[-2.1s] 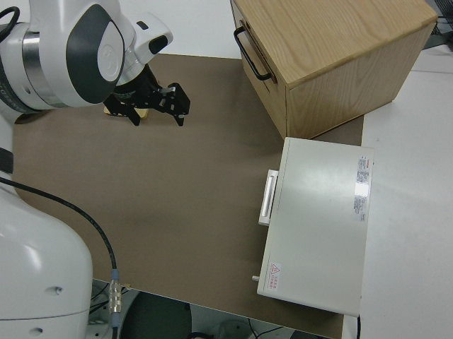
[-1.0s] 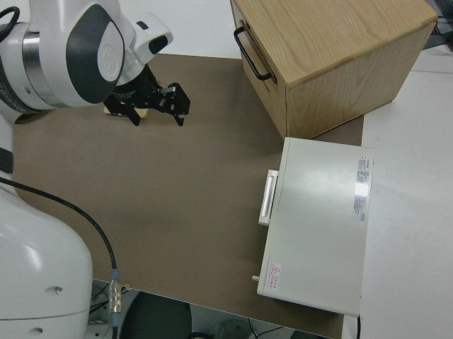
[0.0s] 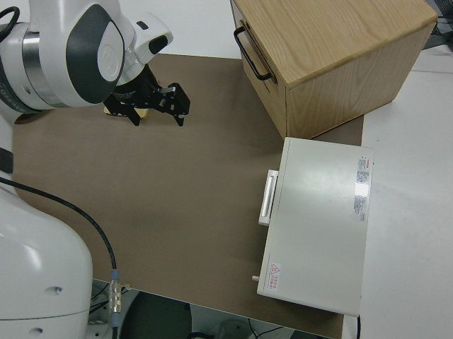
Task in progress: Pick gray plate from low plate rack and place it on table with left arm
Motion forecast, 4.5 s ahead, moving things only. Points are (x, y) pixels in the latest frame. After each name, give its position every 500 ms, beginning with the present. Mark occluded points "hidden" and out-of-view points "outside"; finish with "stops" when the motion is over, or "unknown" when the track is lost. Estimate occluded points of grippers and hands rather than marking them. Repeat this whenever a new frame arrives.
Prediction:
gray plate: hidden hidden hidden hidden (21, 179) (24, 180) (28, 181) stops

